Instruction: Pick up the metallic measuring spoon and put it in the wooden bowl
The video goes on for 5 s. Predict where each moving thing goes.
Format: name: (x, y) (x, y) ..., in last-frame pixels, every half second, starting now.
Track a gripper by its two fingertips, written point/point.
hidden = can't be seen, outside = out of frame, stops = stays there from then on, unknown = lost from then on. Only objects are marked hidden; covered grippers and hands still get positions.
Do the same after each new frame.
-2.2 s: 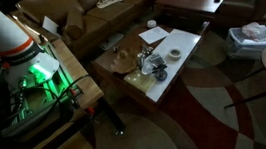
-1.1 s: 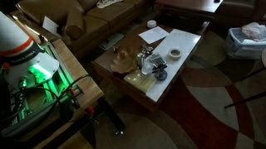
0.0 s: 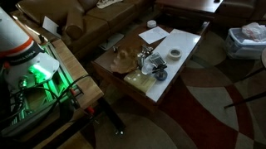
gripper: outside (81, 23)/(76, 20) (84, 27)/(79, 24) (89, 26)/(87, 24) (95, 35)/(97, 33) (96, 40)/(99, 39) (103, 41)/(106, 38) (114, 48)/(117, 44) (113, 48)/(115, 45) (114, 50)/(116, 48) (115, 51)/(116, 49)

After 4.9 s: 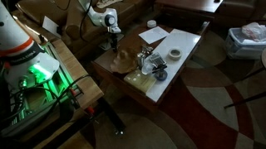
metallic measuring spoon: (116, 49) (115, 46) (111, 31) (125, 31) (134, 42) (131, 51) (131, 55) (134, 58) (131, 58) (127, 58) (126, 60)
gripper: (115, 51)/(116, 50) (114, 45)/(114, 45) (111, 32)/(111, 32) (124, 31)/(124, 31) (135, 45)/(136, 45) (130, 54)/(130, 54) (130, 55)/(130, 55) (135, 61)/(135, 60) (128, 60)/(128, 60) (125, 59)/(125, 59) (125, 61)/(125, 61)

